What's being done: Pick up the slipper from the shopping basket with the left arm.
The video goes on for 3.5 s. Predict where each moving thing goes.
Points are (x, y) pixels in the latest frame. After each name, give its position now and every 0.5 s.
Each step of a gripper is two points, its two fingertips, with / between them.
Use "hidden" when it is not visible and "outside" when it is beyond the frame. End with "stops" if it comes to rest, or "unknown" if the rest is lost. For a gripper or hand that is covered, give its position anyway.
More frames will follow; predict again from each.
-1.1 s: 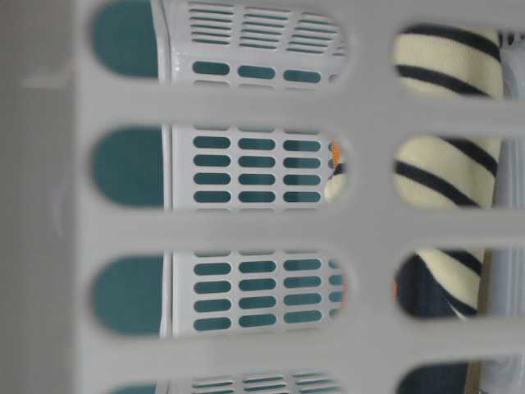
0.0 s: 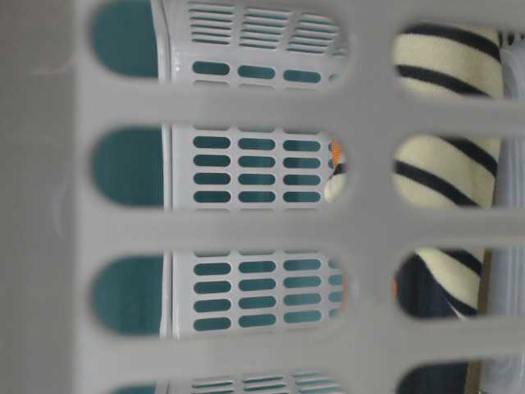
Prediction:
cream and navy striped slipper: (433, 209) (433, 209) (433, 209) (398, 209) (362, 209) (284, 212) (30, 226) (39, 226)
black robot gripper: outside (194, 159)/(193, 148) (290, 146)/(305, 124) (297, 156)/(310, 136) (302, 167)/(314, 150) (307, 176)/(317, 161) outside outside

